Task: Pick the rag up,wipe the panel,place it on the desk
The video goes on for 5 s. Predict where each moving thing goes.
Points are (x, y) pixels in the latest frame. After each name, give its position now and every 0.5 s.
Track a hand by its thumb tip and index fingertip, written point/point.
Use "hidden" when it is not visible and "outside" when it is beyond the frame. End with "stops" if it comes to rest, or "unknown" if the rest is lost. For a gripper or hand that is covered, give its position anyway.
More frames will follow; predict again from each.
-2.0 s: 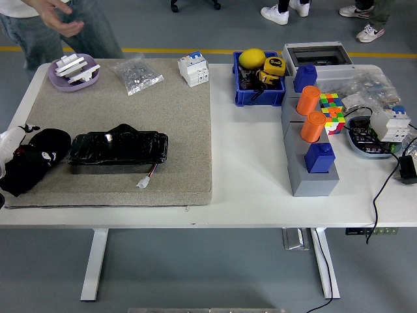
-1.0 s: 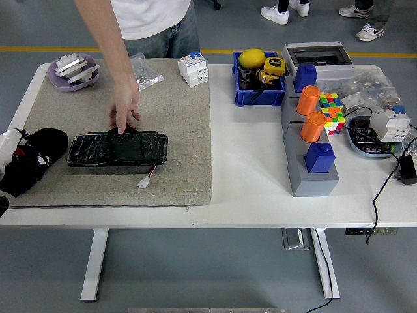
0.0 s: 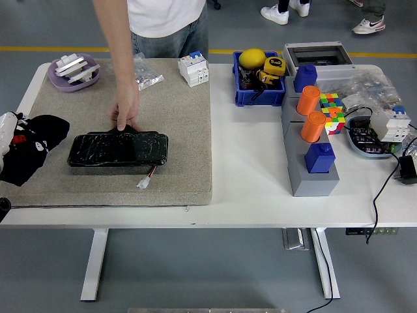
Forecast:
black rag with red patch: (33, 149) (49, 140) (73, 146) (105, 148) (140, 153) (140, 154) (112, 147) (71, 143) (55, 145) (87, 145) (124, 149)
white and black robot hand: (46, 147)/(32, 121) (62, 138)/(46, 112) (85, 144)/(70, 119) (118, 148)/(105, 122) (154, 154)/(145, 126) (154, 156)/(144, 127) (123, 147)/(109, 121) (81, 142)/(65, 116) (67, 143)/(49, 117) (97, 145)/(82, 118) (136, 152)/(125, 123)

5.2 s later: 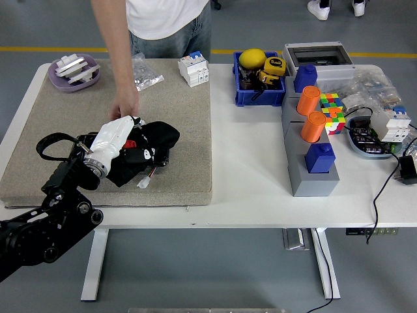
black rag with red patch: (140, 152) (149, 156) (120, 147) (84, 144) (72, 145) (106, 145) (144, 152) (147, 153) (115, 146) (78, 145) (52, 150)
white and black robot hand: (154, 155)/(145, 125) (164, 160)/(154, 130) (131, 149)/(118, 122) (94, 144)/(77, 119) (83, 145)/(65, 120) (118, 146)/(103, 119) (158, 155)/(147, 126) (161, 156)/(150, 127) (126, 148)/(111, 122) (89, 146)/(70, 122) (65, 149)/(44, 126)

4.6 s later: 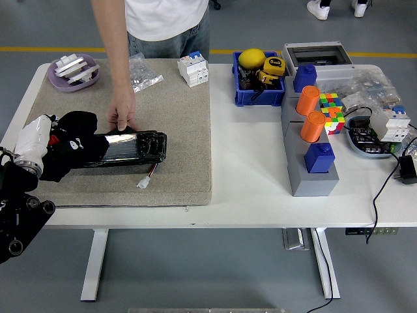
black rag with red patch: (70, 145) (47, 151) (34, 156) (35, 160) stops
white and black robot hand: (81, 145)/(62, 122) (60, 150)/(39, 126) (49, 154)/(29, 131) (49, 158)/(35, 133) (46, 155)/(34, 128) (45, 140)/(33, 114) (60, 87)/(41, 66) (57, 71)/(49, 63) (56, 71)/(49, 64) (55, 74)/(49, 67) (56, 80)/(49, 72)

